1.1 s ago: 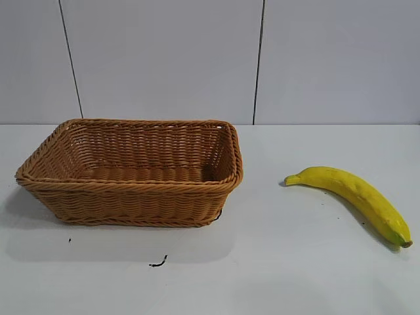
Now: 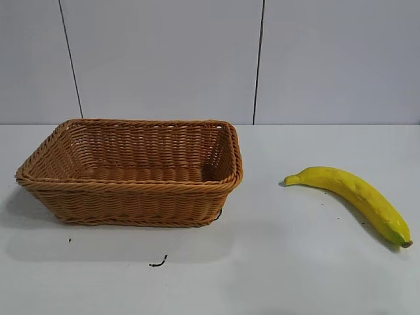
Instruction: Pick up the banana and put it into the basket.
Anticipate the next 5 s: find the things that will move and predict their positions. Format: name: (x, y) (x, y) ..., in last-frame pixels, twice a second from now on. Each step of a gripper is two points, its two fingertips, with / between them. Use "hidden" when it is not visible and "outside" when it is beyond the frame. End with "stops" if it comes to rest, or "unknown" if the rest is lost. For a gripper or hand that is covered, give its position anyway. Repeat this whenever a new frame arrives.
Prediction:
yellow banana: (357, 196) (357, 196) (357, 196) (357, 196) (357, 196) (357, 197) (367, 163) (303, 127) (213, 95) (142, 81) (147, 134)
black robot gripper: outside outside (378, 150)/(419, 142) (356, 180)/(404, 171) (342, 203)/(392, 194) (352, 211)/(383, 201) (367, 179)/(392, 170) (305, 145)/(329, 135) (220, 115)/(241, 103) (153, 102)/(170, 89) (156, 150)/(171, 138)

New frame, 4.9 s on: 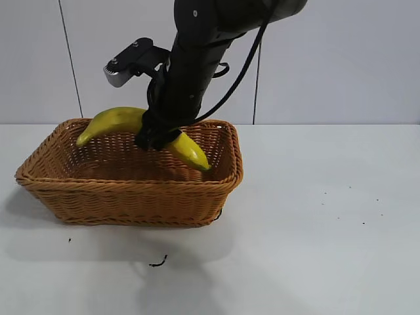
yellow banana: (147, 133) (149, 140) (148, 167) (148, 172) stops
black robot gripper: (156, 150)/(171, 138) (156, 153)/(175, 138) (148, 119)/(192, 95) (212, 104)/(264, 87) (289, 92)/(347, 85) (344, 84)/(404, 85) (363, 105)/(419, 105) outside outside outside outside

